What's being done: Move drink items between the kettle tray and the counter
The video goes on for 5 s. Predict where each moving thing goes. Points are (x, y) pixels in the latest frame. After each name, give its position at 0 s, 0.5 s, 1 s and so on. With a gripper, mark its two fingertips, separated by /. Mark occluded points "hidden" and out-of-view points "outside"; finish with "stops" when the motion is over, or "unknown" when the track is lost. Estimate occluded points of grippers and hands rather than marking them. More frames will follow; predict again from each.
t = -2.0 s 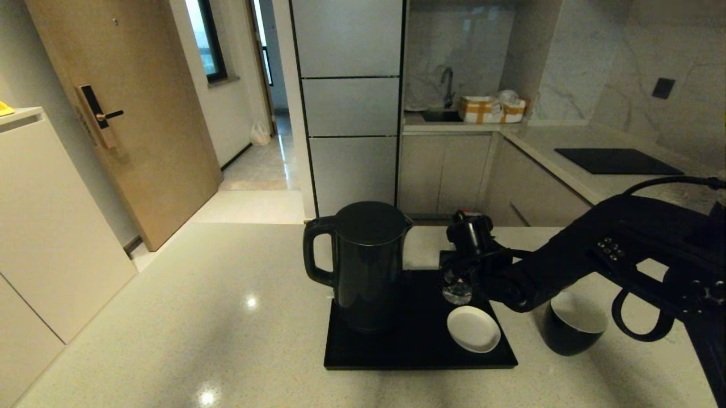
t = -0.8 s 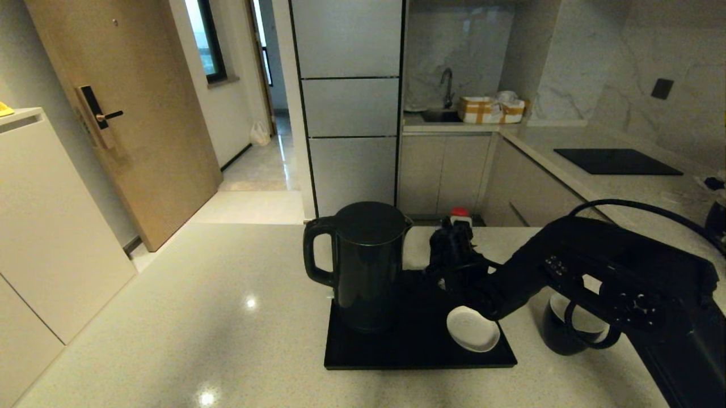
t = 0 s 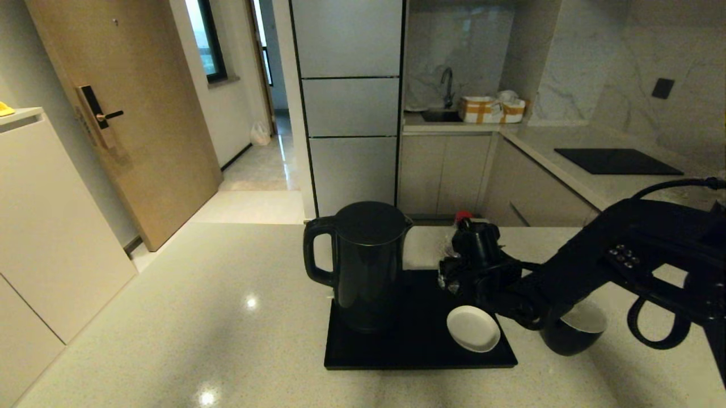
robot's right gripper: (442, 255)/(484, 256) (466, 244)/(505, 245) (586, 249)/(588, 249) outside/(590, 336) outside (628, 377)/(630, 377) (597, 372)/(605, 374) (565, 367)/(612, 378) (551, 339)/(608, 351) (553, 337)/(616, 350) (538, 326)/(599, 336)

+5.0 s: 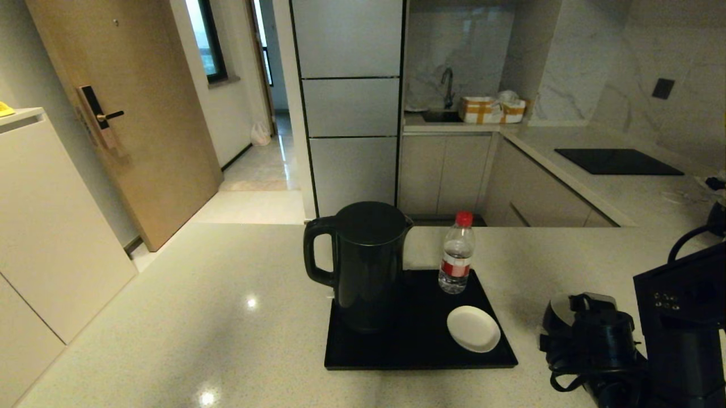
black cup with white interior: (573, 323) (568, 321) (564, 317) (562, 314) (561, 313) (546, 313) (516, 312) (489, 312) (477, 313) stops
robot's right gripper: (538, 326)/(599, 336) (527, 315)/(585, 325) (529, 306)/(586, 317) (529, 302)/(580, 312) (530, 305)/(578, 314) (511, 297)/(560, 301) (481, 298)/(531, 298) (461, 313)/(507, 310) (450, 314)/(494, 310) stops

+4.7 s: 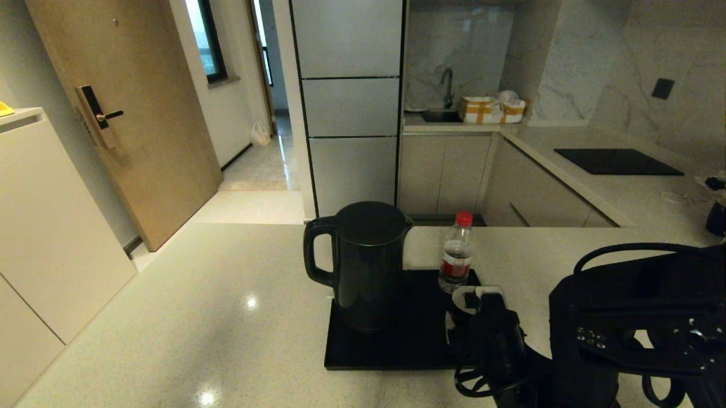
robot's right gripper: (448, 314)/(497, 311) (449, 314)/(500, 311) (454, 321)/(507, 317) (465, 320)/(521, 316) (458, 320)/(513, 315) (448, 328)/(502, 320) (454, 335)/(509, 327) (469, 344)/(527, 336) (513, 309)/(561, 306) outside outside

